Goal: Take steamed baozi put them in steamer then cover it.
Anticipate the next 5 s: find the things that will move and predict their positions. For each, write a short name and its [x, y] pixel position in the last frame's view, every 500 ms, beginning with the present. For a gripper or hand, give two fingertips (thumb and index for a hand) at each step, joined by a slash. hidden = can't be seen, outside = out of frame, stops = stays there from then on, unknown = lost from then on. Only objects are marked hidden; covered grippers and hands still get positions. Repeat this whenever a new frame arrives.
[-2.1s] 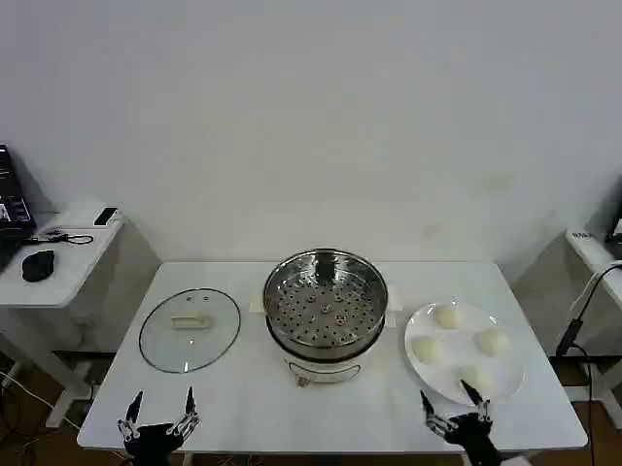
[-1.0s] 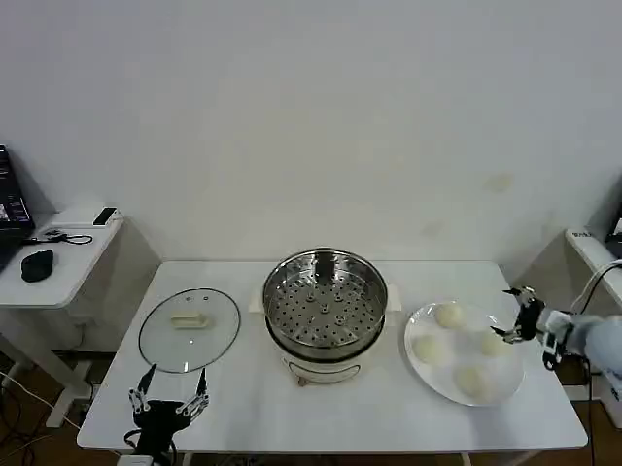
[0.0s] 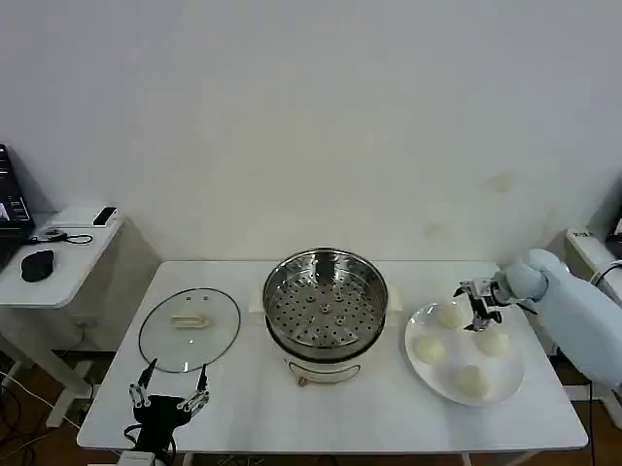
white baozi: [449, 316] [449, 316] [453, 303] [457, 291] [454, 271] [407, 236] [341, 242] [321, 267] [316, 274] stops
robot's left gripper: [162, 356]/[205, 360] [162, 355]/[205, 359] [163, 355]/[206, 359] [163, 355]/[206, 360] [163, 355]/[207, 360] [157, 355]/[201, 359] [146, 355]/[191, 359] [142, 355]/[188, 359] [141, 357]/[187, 360] [142, 356]/[187, 359] [147, 349]/[192, 354]
robot's right gripper: [459, 330]/[451, 303] [456, 333]/[448, 307] [454, 332]/[448, 312] [461, 325]/[454, 304] [457, 277]/[451, 255] [402, 237]/[394, 216] [341, 261]/[326, 242] [328, 282]/[310, 267] [326, 285]/[306, 273] [329, 284]/[303, 269] [360, 264]/[335, 244]

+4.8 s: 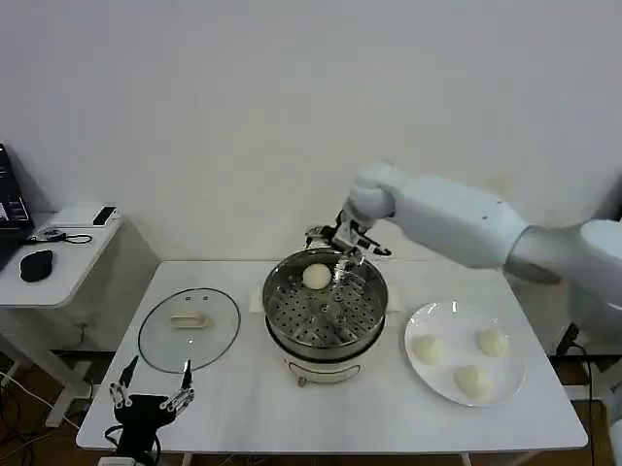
white baozi: [428, 349] [428, 349] [428, 349] [428, 349] [428, 349] [428, 349] [423, 324] [416, 283] [377, 275] [317, 289] [300, 295]
robot's left gripper: [145, 352]/[191, 356] [145, 345]/[190, 349] [146, 344]/[190, 348] [142, 347]/[186, 351] [143, 348]/[187, 352] [143, 348]/[187, 352] [144, 347]/[188, 351] [146, 341]/[190, 346] [136, 336]/[182, 340] [128, 331]/[175, 335] [126, 332]/[173, 336]
robot's right gripper: [340, 272]/[313, 255] [405, 272]/[384, 247] [443, 325]/[426, 295] [443, 354]/[429, 323] [437, 365]/[426, 336] [429, 366]/[421, 344] [437, 351]/[429, 329] [427, 299]/[420, 276] [358, 279]/[352, 254] [307, 306]/[304, 283] [287, 319]/[286, 296]

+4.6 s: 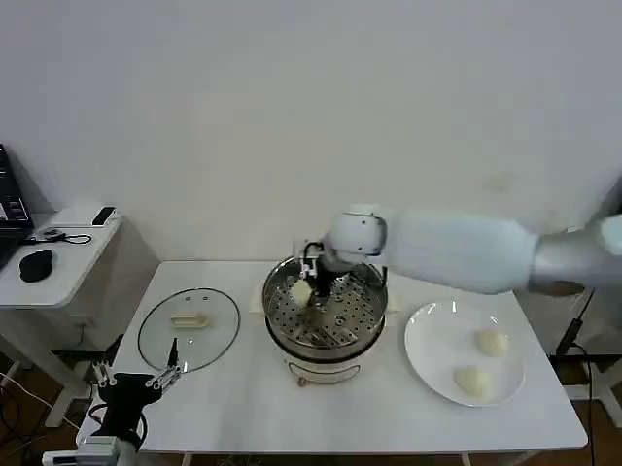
white baozi: [305, 291] [299, 296] [293, 300] [289, 304] stops
white baozi: [472, 381] [472, 381] [472, 381] [472, 381] [472, 381] [472, 381] [472, 381] [472, 381] [476, 381] [479, 376] [474, 336]
robot's left gripper: [127, 331]/[175, 335] [126, 333]/[173, 336] [131, 334]/[178, 337] [139, 335]/[185, 339] [146, 336]/[191, 341] [151, 341]/[195, 346] [150, 345]/[193, 349] [150, 346]/[193, 350] [151, 345]/[194, 349] stops
robot's right gripper: [300, 311]/[298, 288] [287, 317]/[285, 295] [288, 315]/[286, 284] [348, 298]/[339, 266] [427, 325]/[416, 292] [474, 375]/[461, 342] [479, 394]/[465, 361] [481, 398]/[468, 366] [480, 398]/[470, 373] [483, 392]/[474, 370] [476, 346]/[469, 324]

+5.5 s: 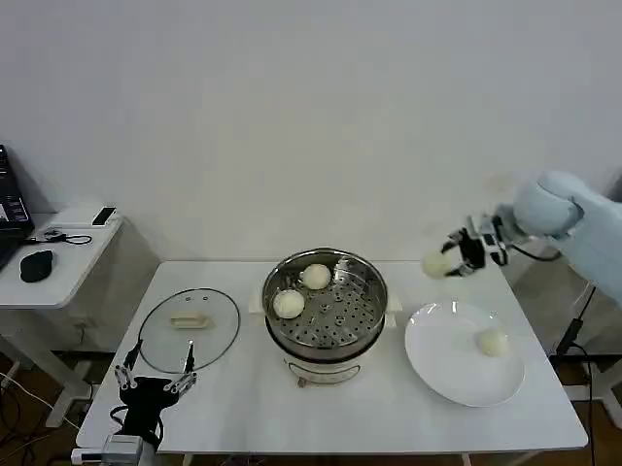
white baozi: [437, 264] [352, 257] [327, 307] [323, 322] [324, 329] stops
robot's right gripper: [437, 274]/[431, 252] [354, 276]/[343, 255] [332, 325]/[315, 308] [340, 345]/[312, 323] [343, 321]/[317, 298] [391, 294]/[373, 265] [467, 326]/[454, 295] [500, 350]/[489, 319] [501, 361]/[492, 331] [494, 359]/[487, 334] [496, 354]/[490, 331]

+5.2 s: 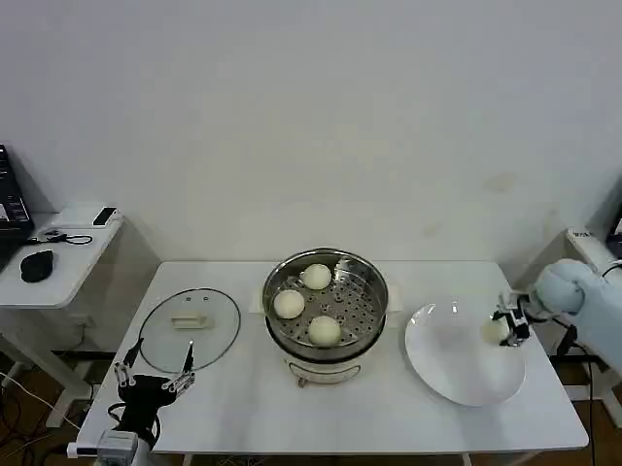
white baozi: [497, 331] [465, 273] [378, 263] [354, 284] [354, 295] stops
human hand: outside outside outside [8, 265]/[19, 255] [18, 261]/[42, 250] [19, 261]/[44, 248] stops
robot's left gripper: [149, 335]/[192, 341] [150, 331]/[194, 337] [147, 329]/[191, 334] [145, 326]/[190, 332] [145, 327]/[189, 332] [145, 328]/[189, 333] [146, 331]/[190, 335] [147, 333]/[190, 338] [144, 330]/[179, 345] [166, 325]/[183, 344] [176, 310]/[187, 330]
robot's right gripper: [497, 346]/[490, 322] [460, 287]/[455, 262] [373, 281]/[369, 255] [351, 302]/[350, 277] [352, 312]/[353, 287] [349, 308]/[352, 279] [339, 286]/[346, 255] [327, 253]/[348, 225] [417, 254]/[452, 241] [493, 293]/[536, 288] [508, 311]/[553, 308]

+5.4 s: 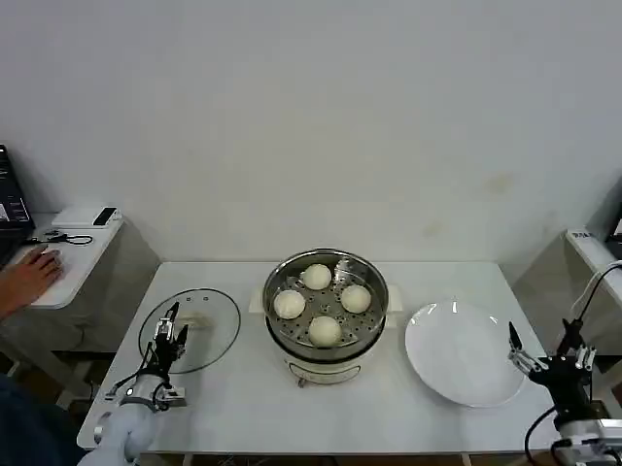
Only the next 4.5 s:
glass lid with cream handle: [190, 330] [190, 330] [191, 328] [183, 325] [167, 316] [157, 293] [194, 283] [243, 278] [289, 280] [321, 293]
robot's left gripper: [184, 306]/[192, 326] [183, 297]/[190, 317] [189, 298]/[189, 298] [185, 300]/[185, 300] [168, 292]/[168, 292] [151, 261]/[151, 261] [196, 254]/[196, 254] [243, 247]/[243, 247] [292, 250]/[292, 250] [323, 260]/[323, 260]
robot's right gripper: [517, 318]/[564, 316] [517, 327]/[563, 327] [514, 331]/[560, 331] [506, 331]/[550, 329] [500, 331]/[543, 328] [499, 336]/[542, 332] [503, 341]/[548, 338] [489, 345]/[533, 341] [474, 350]/[515, 344] [465, 353]/[505, 347]

